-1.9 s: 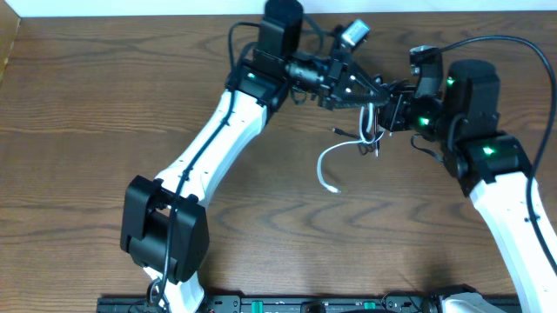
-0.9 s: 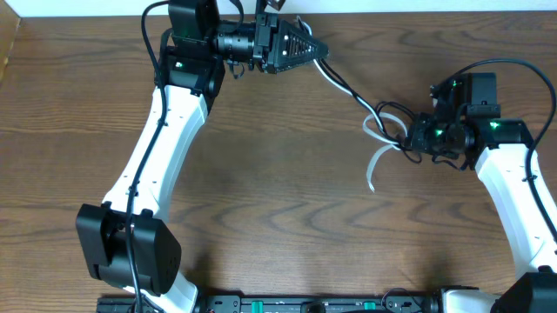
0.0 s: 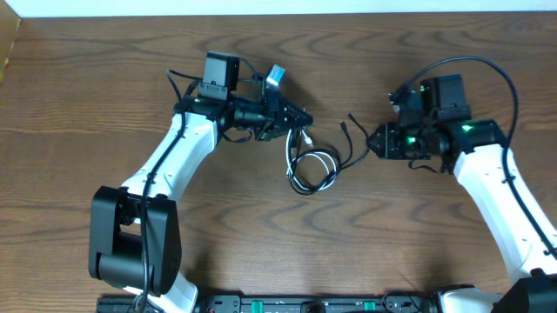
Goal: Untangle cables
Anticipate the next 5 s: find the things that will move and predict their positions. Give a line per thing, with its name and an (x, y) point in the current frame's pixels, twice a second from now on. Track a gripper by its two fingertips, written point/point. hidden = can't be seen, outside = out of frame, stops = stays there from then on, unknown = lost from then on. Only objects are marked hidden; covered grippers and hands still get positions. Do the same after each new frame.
white USB cable: (308, 163) (305, 173) (301, 174) (297, 175) (294, 174) (294, 168) (297, 163) (307, 161) (316, 160) (320, 167) (319, 166)
black cable with slim plug: (320, 163) (312, 168) (308, 169) (304, 170) (300, 170) (297, 165) (302, 162) (318, 161) (333, 163) (345, 173) (345, 172)
black USB cable: (314, 165) (307, 172) (304, 173) (300, 174) (296, 173) (294, 167) (298, 162) (308, 158) (318, 157) (324, 167) (326, 168)
robot's left gripper: (311, 121)/(311, 120) (287, 132)/(288, 131) (259, 143)/(260, 142) (253, 145)/(254, 145) (252, 145)/(253, 145) (249, 140)/(250, 140) (241, 128)/(249, 126) (234, 123)/(264, 117) (292, 148)/(314, 156) (316, 163)/(328, 174) (320, 172)/(332, 183)
robot's right gripper: (367, 142)/(378, 143) (341, 154)/(351, 153) (327, 169)/(337, 168) (329, 160)/(340, 159) (325, 163)/(338, 160) (330, 156)/(338, 154) (332, 152)/(332, 152) (334, 145)/(334, 145) (336, 146)/(336, 146) (340, 149)/(341, 149) (349, 149)/(357, 149)

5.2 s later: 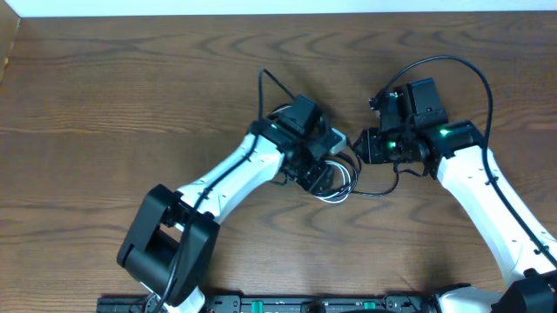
white USB cable: (319, 165) (311, 160) (310, 163) (309, 163) (308, 163) (308, 158) (307, 150) (309, 147) (310, 151) (310, 156) (307, 148)
black cable with slim plug: (345, 172) (335, 169) (333, 172) (333, 173) (333, 173) (324, 160) (313, 144) (306, 134) (304, 140) (301, 148) (300, 128)
black USB cable: (327, 169) (319, 164) (319, 168) (318, 169) (317, 169) (312, 161) (305, 151) (301, 144) (300, 147) (299, 150) (291, 142)
robot's left gripper: (318, 175)/(331, 187) (323, 183)/(333, 192) (319, 195)/(330, 205) (320, 201)/(330, 212) (323, 200)/(332, 209) (328, 205)/(329, 206) (326, 141)/(327, 141) (319, 130)/(320, 130) (324, 133)/(325, 133) (326, 132)/(327, 132) (316, 94)/(317, 94)
robot's right gripper: (356, 147)/(368, 146) (367, 145)/(381, 145) (369, 143)/(385, 143) (372, 140)/(390, 140) (372, 140)/(390, 140) (375, 144)/(389, 144) (344, 129)/(359, 127) (329, 123)/(341, 120) (328, 116)/(338, 116) (329, 120)/(336, 121) (335, 134)/(344, 135)

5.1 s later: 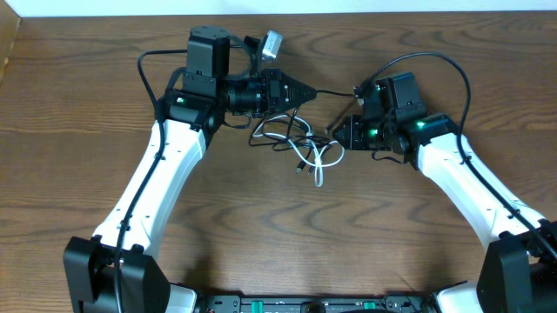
white USB cable: (306, 146) (307, 136) (308, 132) (298, 126) (283, 117) (281, 112) (286, 114) (350, 110) (377, 110) (371, 127) (369, 147)
black cable with slim plug: (299, 124) (298, 107) (297, 97) (283, 93) (262, 91) (262, 90) (277, 96) (310, 82) (304, 107) (308, 138) (307, 141)
black USB cable: (290, 141) (290, 131) (292, 128) (283, 124) (268, 119) (268, 118) (274, 122) (330, 113) (343, 123) (346, 131) (347, 136)
robot's left gripper: (314, 94)/(315, 94) (322, 68)/(323, 68) (318, 25)/(318, 26) (257, 2)/(257, 2) (237, 4)/(238, 4) outside (276, 3)/(276, 2) (225, 12)/(225, 11) (241, 75)/(242, 74) (228, 107)/(252, 91) (289, 120)/(316, 125)
robot's right gripper: (334, 133)/(343, 134) (329, 130)/(342, 126) (333, 126)/(339, 123) (363, 147)/(363, 147) (403, 80)/(411, 82) (311, 109)/(328, 98) (322, 111)/(323, 111) (412, 133)/(412, 133) (416, 90)/(416, 90) (405, 71)/(405, 71) (404, 84)/(418, 86)

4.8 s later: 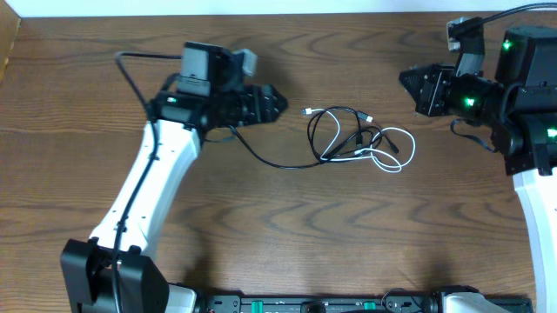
white USB cable: (369, 147) (369, 147) (376, 149) (371, 136) (363, 142) (359, 147) (360, 150) (354, 150) (337, 124) (351, 99) (375, 107)
black cable with slim plug: (307, 141) (307, 141) (305, 140) (305, 134) (306, 135) (308, 135) (309, 136) (309, 136) (311, 134) (312, 130) (319, 135)
black USB cable: (347, 136) (347, 136) (351, 138) (336, 118) (317, 131) (305, 150) (301, 157) (300, 157) (296, 147) (291, 141) (289, 166)
robot's left gripper: (264, 108)/(292, 106) (317, 140)/(342, 151) (342, 153)/(351, 158) (339, 97)/(340, 97) (304, 66)/(305, 66) (259, 99)/(261, 99) (255, 104)/(256, 103) (255, 102)/(257, 101) (253, 106)/(255, 105) (248, 106)/(251, 104) (247, 106)/(251, 104)
robot's right gripper: (401, 78)/(404, 78) (406, 84)/(423, 86) (406, 90)/(424, 92) (393, 90)/(411, 92) (355, 110)/(373, 107) (351, 127)/(370, 123) (328, 151)/(343, 140) (334, 155)/(334, 155) (336, 70)/(336, 70) (379, 0)/(379, 0) (396, 33)/(396, 33)

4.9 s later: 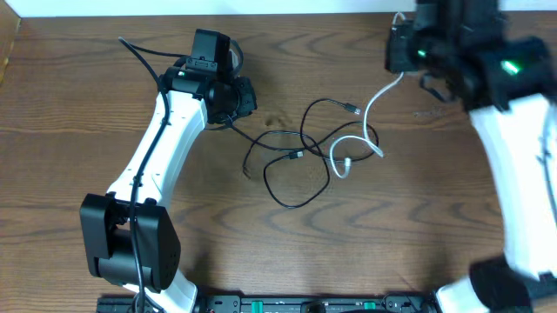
white USB cable: (366, 120) (414, 57) (502, 39) (515, 55) hidden (522, 55) stops
black cable with slim plug: (319, 135) (319, 135) (319, 135) (319, 135) (319, 135) (319, 135) (315, 135) (309, 136) (368, 86) (443, 44) (483, 44)
black USB cable: (288, 165) (292, 170) (292, 170) (292, 170) (292, 170) (292, 170) (291, 170) (291, 170) (301, 164) (306, 162) (306, 162)
robot's left gripper: (247, 106)/(251, 104) (244, 105)/(249, 104) (239, 116)/(244, 115) (236, 113)/(244, 110) (235, 108)/(246, 104) (230, 111)/(251, 102) (230, 111)/(251, 102) stops
robot's right gripper: (396, 38)/(396, 38) outside outside (520, 14)/outside (446, 37)/(489, 43) (372, 106)/(405, 108) (368, 144)/(388, 149) (361, 141)/(361, 141) (401, 14)/(401, 14) outside outside

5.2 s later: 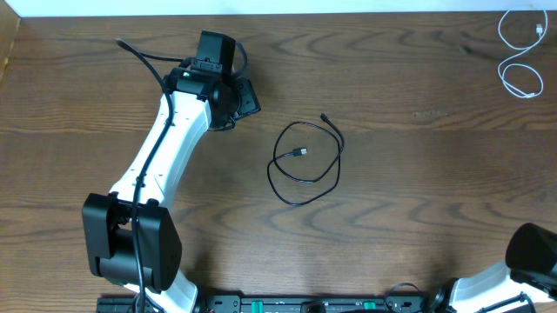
black cable with slim plug: (487, 54) (541, 123) (532, 119) (520, 102) (511, 89) stops
black USB cable: (306, 162) (306, 162) (306, 162) (306, 162) (306, 162) (306, 162) (306, 162) (306, 162) (309, 163) (341, 147) (398, 109)
robot's left gripper: (233, 111)/(256, 103) (233, 111)/(256, 103) (234, 111)/(256, 103) (233, 111)/(256, 103) (233, 111)/(256, 103) (234, 106)/(256, 96) (224, 111)/(253, 96) stops
robot's right gripper: outside outside outside (534, 46)/outside (531, 53)/outside (412, 78)/(440, 85) (332, 127)/(359, 123) (331, 146)/(347, 142) (340, 152)/(342, 152) (373, 132)/(373, 132) outside

